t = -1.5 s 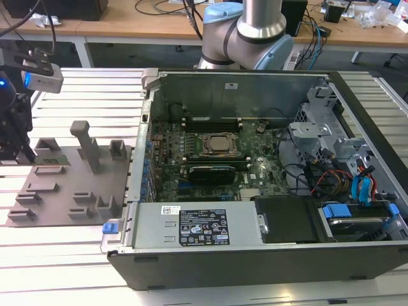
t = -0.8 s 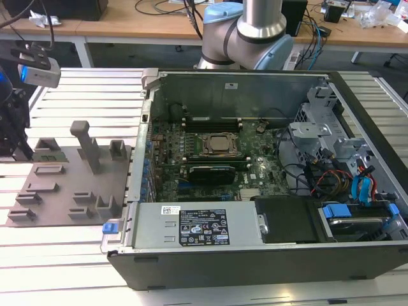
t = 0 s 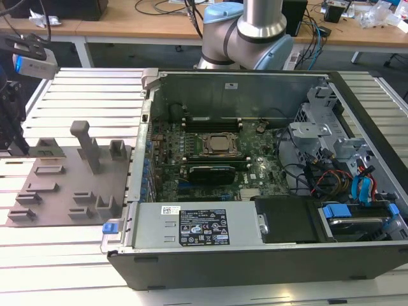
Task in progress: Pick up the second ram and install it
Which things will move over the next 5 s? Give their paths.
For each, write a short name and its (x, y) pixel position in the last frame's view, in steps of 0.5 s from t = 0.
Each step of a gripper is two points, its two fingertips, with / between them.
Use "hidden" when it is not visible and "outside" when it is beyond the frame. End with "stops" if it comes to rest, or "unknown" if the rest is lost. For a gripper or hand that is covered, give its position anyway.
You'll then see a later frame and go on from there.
green RAM stick: (18, 152) (13, 145) (8, 137) (11, 131) (26, 128) (42, 125) (57, 121) (72, 119) (89, 119) (106, 119) (123, 119)
black robot gripper: (19, 156)/(23, 153) (14, 148)/(18, 145) (9, 140)/(14, 138) (12, 134)/(17, 132) (27, 131)/(31, 129) (42, 128)/(46, 125) (57, 125)/(60, 122) (73, 122)/(75, 119) (90, 122)/(92, 119) (106, 122)/(108, 119) (124, 122)/(126, 119)

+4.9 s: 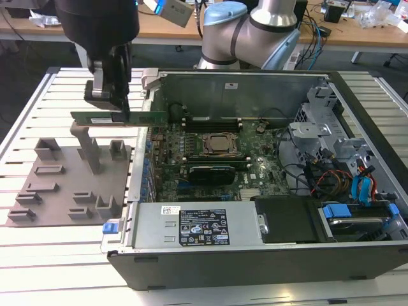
green RAM stick: (119, 119) (139, 119) (158, 119) (177, 119) (193, 113) (201, 105) (208, 100) (214, 104) (221, 108) (226, 111) (232, 112)
black robot gripper: (120, 122)/(122, 119) (140, 123)/(141, 119) (159, 123)/(160, 120) (179, 122)/(180, 119) (196, 115)/(197, 112) (204, 107)/(205, 104) (210, 102)/(210, 99) (217, 106)/(217, 103) (223, 110)/(224, 108) (229, 113)/(229, 111) (235, 114)/(235, 112)

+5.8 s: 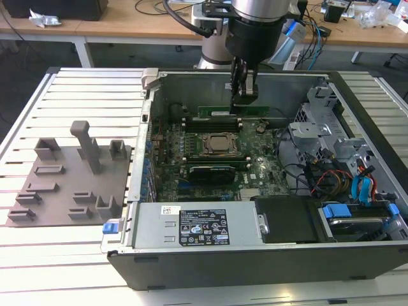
green RAM stick: (233, 112) (230, 115) (228, 119) (225, 122) (222, 125) (221, 129) (220, 134) (220, 138) (219, 143) (218, 148) (218, 153)
black robot gripper: (236, 114)/(236, 112) (233, 117)/(233, 115) (229, 120)/(229, 118) (226, 123)/(226, 121) (223, 126)/(223, 124) (222, 131)/(222, 128) (221, 135)/(221, 133) (221, 140)/(221, 137) (220, 145)/(220, 142) (220, 150)/(220, 147) (220, 154)/(220, 151)

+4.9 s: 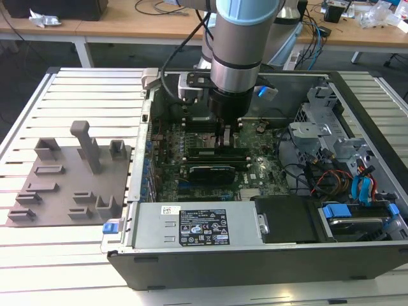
black robot gripper: (220, 154)/(220, 151) (220, 155)/(220, 152) (220, 155)/(220, 153) (219, 156)/(219, 154) (219, 157)/(219, 155) (219, 158)/(219, 156) (219, 159)/(219, 156) (220, 160)/(220, 156) (220, 156)/(220, 152) (220, 149)/(220, 144) (221, 145)/(221, 141)

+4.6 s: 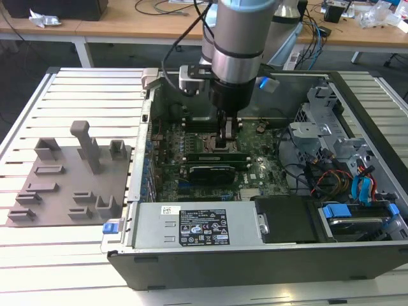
black robot gripper: (221, 148)/(221, 142) (221, 144)/(221, 140) (228, 145)/(228, 142) (240, 149)/(240, 147) (239, 151)/(239, 149) (239, 153)/(239, 151) (224, 154)/(224, 152) (207, 155)/(207, 153) (199, 153)/(199, 151) (206, 149)/(206, 147) (213, 145)/(213, 143)

